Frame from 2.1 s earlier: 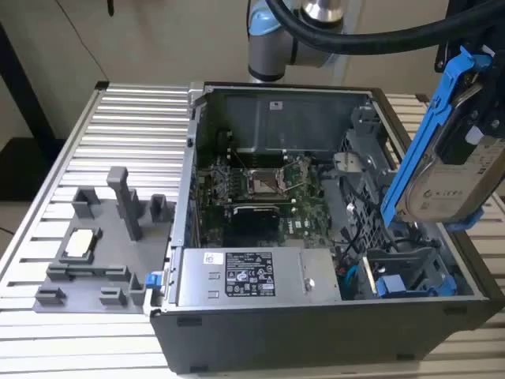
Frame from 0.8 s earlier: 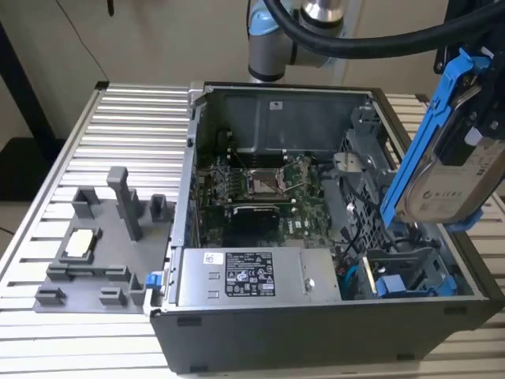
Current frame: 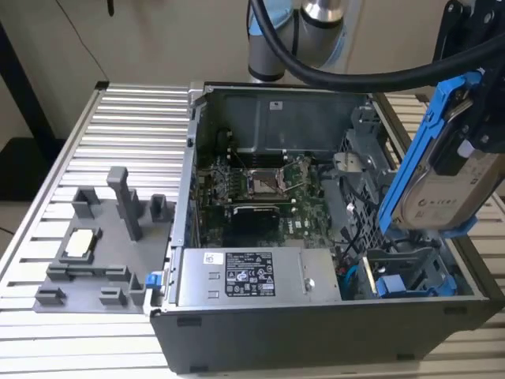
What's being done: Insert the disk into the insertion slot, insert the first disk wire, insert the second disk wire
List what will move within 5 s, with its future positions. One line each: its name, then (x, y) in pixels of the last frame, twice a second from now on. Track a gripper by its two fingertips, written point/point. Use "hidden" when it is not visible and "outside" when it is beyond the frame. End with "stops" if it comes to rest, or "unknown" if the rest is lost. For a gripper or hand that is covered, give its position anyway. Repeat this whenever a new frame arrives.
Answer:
hard disk in blue caddy: (453, 160) (449, 167) (445, 173) (442, 179) (440, 184) (437, 190) (435, 196) (432, 201) (430, 207) (428, 211) (427, 215)
gripper: (419, 161)/(427, 176) (416, 166)/(424, 181) (414, 171)/(422, 185) (412, 175)/(419, 190) (410, 180)/(417, 194) (408, 185)/(415, 199) (405, 190)/(412, 204) (403, 194)/(410, 208) (403, 199)/(409, 213) (402, 203)/(409, 218) (403, 208)/(409, 222)

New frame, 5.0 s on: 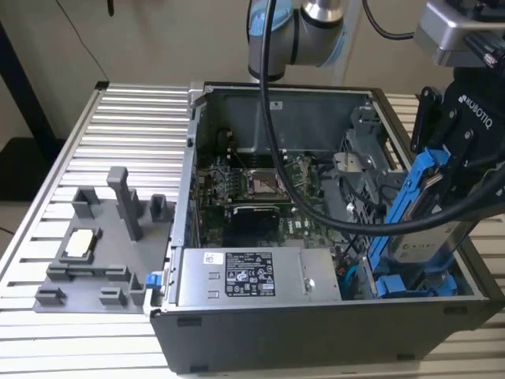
hard disk in blue caddy: (427, 215) (425, 219) (423, 224) (421, 229) (419, 231) (419, 231) (414, 242) (402, 268) (400, 273) stops
gripper: (403, 208)/(409, 222) (401, 211)/(407, 225) (398, 216)/(404, 229) (394, 220)/(400, 233) (391, 221)/(396, 235) (390, 221)/(395, 235) (389, 221)/(395, 235) (389, 219)/(396, 237) (389, 219)/(397, 237) stops

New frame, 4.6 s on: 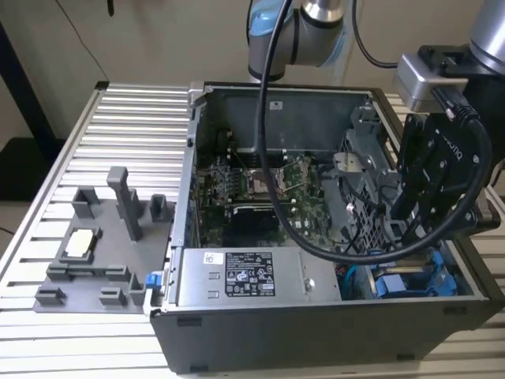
gripper: (389, 218)/(397, 236) (392, 215)/(399, 233) (396, 210)/(403, 229) (401, 208)/(408, 226) (404, 204)/(411, 222) (406, 196)/(413, 215) (413, 195)/(421, 213) (412, 195)/(421, 213) (414, 193)/(424, 212) (421, 193)/(431, 211) (419, 195)/(430, 212)

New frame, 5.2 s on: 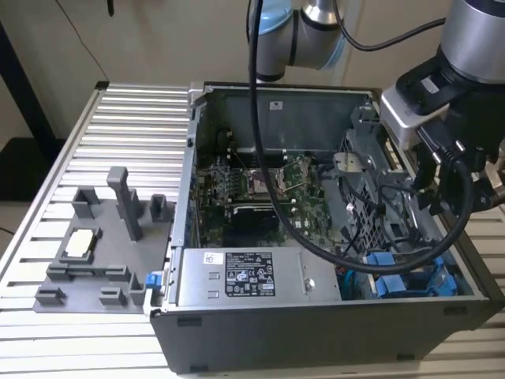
black disk wire: (392, 197) (392, 197) (393, 198) (395, 199) (396, 200) (397, 202) (398, 203) (401, 207) (402, 209) stops
gripper: (417, 195)/(430, 213) (416, 199)/(430, 216) (415, 199)/(429, 216) (418, 203)/(425, 212) (419, 205)/(424, 211) (420, 206)/(424, 211) (423, 212)/(427, 217) (427, 219)/(431, 224) (427, 224)/(432, 230) (424, 226)/(428, 232) (422, 228)/(426, 234)

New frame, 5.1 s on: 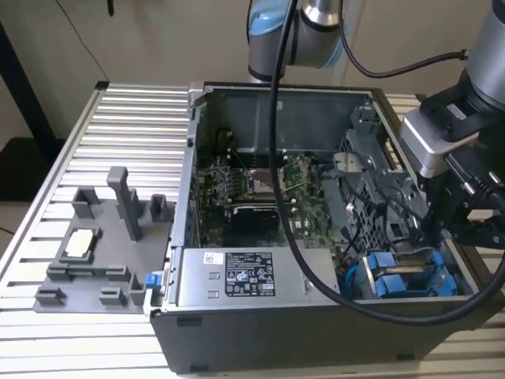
gripper: (421, 229)/(425, 235) (420, 233)/(424, 238) (419, 230)/(422, 236) (417, 229)/(419, 235) (416, 231)/(419, 237) (419, 233)/(422, 239) (419, 235)/(421, 241) (418, 235)/(420, 241) (417, 237)/(420, 243) stops

